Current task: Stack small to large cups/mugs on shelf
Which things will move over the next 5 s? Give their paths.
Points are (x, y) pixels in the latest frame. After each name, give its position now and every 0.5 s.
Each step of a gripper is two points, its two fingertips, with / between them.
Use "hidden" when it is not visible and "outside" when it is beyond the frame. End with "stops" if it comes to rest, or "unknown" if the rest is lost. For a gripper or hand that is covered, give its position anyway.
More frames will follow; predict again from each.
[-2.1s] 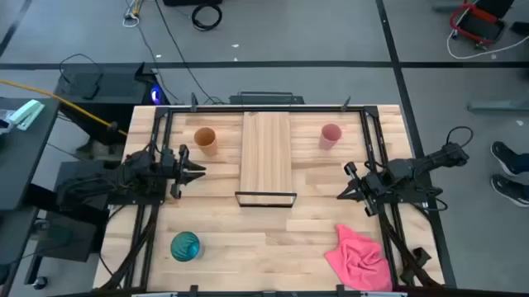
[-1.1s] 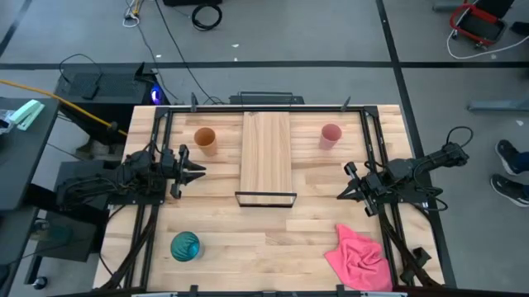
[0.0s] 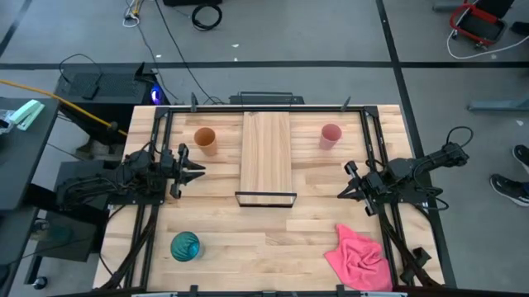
robot's left gripper: (206, 169)/(205, 173) (186, 157)/(184, 162) (152, 152)/(151, 157) (155, 141)/(153, 145) (169, 122)/(169, 125) (173, 111)/(176, 113) (190, 101)/(192, 102) (201, 90)/(203, 91) stops
robot's right gripper: (338, 197)/(338, 196) (359, 175)/(359, 175) (399, 149)/(399, 148) (392, 137)/(392, 137) (370, 115)/(370, 114) (381, 106)/(383, 105) (374, 113)/(376, 112) (331, 128)/(333, 125) (332, 99)/(335, 98) (339, 118)/(343, 117) (338, 129)/(341, 127)

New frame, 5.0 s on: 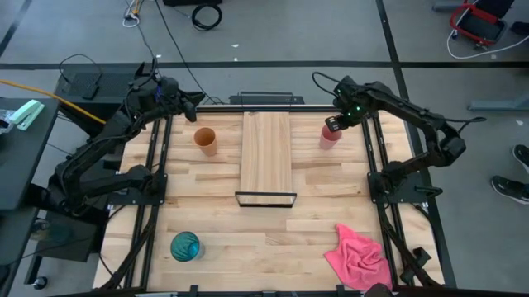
pink plastic cup: (330, 137) (330, 137) (329, 137) (327, 133) (321, 118) (302, 94) (283, 105) (274, 116) (270, 120) stops
robot's left gripper: (203, 93)/(205, 95) (203, 94)/(205, 96) (203, 94)/(205, 96) (203, 94)/(205, 95) (203, 96)/(205, 98) (203, 97)/(205, 98) (203, 99)/(205, 100) (203, 100)/(204, 101) (207, 102)/(208, 103) (208, 101)/(210, 102) (205, 112)/(206, 113)
robot's right gripper: (338, 129)/(341, 127) (335, 130)/(339, 128) (333, 130)/(336, 129) (334, 129)/(334, 129) (329, 109)/(329, 109) (312, 90)/(312, 90) (289, 98)/(289, 98) (280, 109)/(280, 109) (275, 111)/(275, 111) stops

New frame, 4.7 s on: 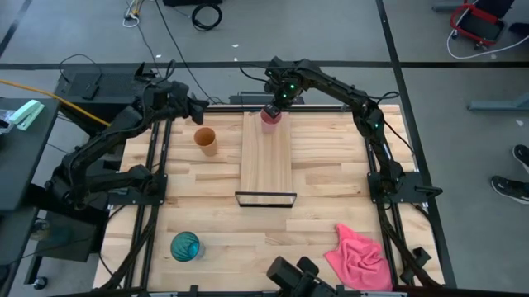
orange plastic cup: (206, 141) (206, 141) (206, 141) (206, 141) (206, 141) (206, 141) (206, 142) (207, 142) (209, 141) (212, 141) (225, 139)
robot's left gripper: (208, 102)/(209, 103) (201, 120)/(203, 121) (196, 135)/(200, 136) (191, 131)/(196, 132) (194, 134)/(199, 135) (196, 133)/(200, 134) (198, 134)/(202, 135) (199, 134)/(203, 135) (200, 134)/(202, 134) (202, 134)/(202, 134) (211, 116)/(211, 116)
robot's right gripper: (275, 112)/(275, 112) (276, 113)/(276, 113) (276, 113)/(276, 113) (275, 115)/(275, 115) (276, 113)/(276, 113) (274, 113)/(276, 111) (273, 116)/(275, 114) (274, 117)/(276, 115) (281, 108)/(283, 106) (285, 110)/(287, 107) (312, 125)/(314, 122)

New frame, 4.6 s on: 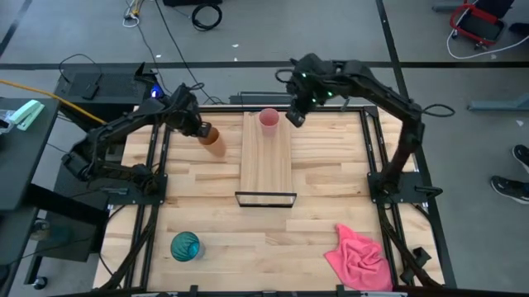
orange plastic cup: (212, 141) (228, 138) (244, 135) (259, 136) (265, 146) (267, 152) stops
robot's left gripper: (204, 135)/(204, 135) (212, 112)/(212, 112) (234, 113)/(234, 113) (254, 126)/(254, 126) (263, 136)/(263, 136) (264, 139)/(264, 139) (264, 143)/(264, 143) (263, 143)/(264, 144) (263, 142)/(265, 144) (259, 135)/(263, 139) (228, 133)/(233, 138)
robot's right gripper: (290, 112)/(292, 109) (315, 129)/(318, 126) (317, 142)/(319, 140) (307, 148)/(310, 146) stops

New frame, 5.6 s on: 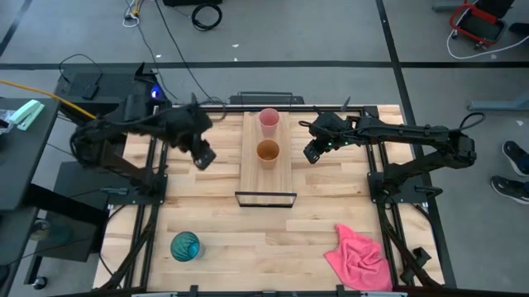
teal translucent tumbler: (187, 247) (187, 247) (187, 247) (187, 247) (187, 247) (188, 245) (189, 242) (196, 217) (204, 187) (212, 157) (235, 162)
robot's left gripper: (209, 149)/(212, 153) (180, 190)/(183, 192) (170, 214)/(175, 217) (171, 235)/(177, 237) (172, 236)/(179, 239) (175, 237)/(180, 239) (177, 238)/(177, 238) (175, 229)/(175, 230) (182, 186)/(182, 186) (197, 152)/(197, 152) (226, 153)/(227, 153)
robot's right gripper: (305, 149)/(307, 147) (305, 150)/(307, 148) (306, 153)/(308, 151) (306, 156)/(307, 153) (306, 156)/(307, 153) (305, 155)/(307, 153) (305, 155)/(307, 153) (305, 159)/(307, 156) (310, 164)/(311, 161) (302, 166)/(303, 164) (289, 171)/(289, 171)

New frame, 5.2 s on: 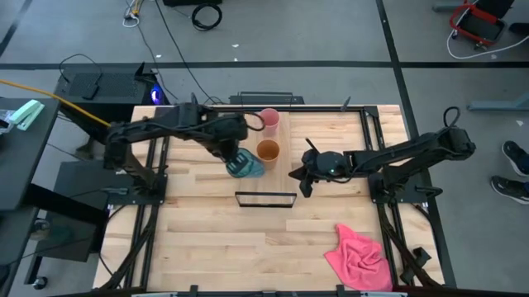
teal translucent tumbler: (245, 164) (252, 175) (255, 175) (258, 174) (261, 175) (263, 176) (265, 175) stops
robot's left gripper: (235, 155)/(235, 155) (245, 164)/(245, 164) (251, 165)/(252, 166) (251, 164)/(251, 165) (255, 163)/(255, 164) (257, 165)/(257, 165) (258, 165)/(258, 165) (259, 165)/(260, 167) (260, 163)/(263, 166) (265, 150)/(267, 154) (242, 127)/(244, 130)

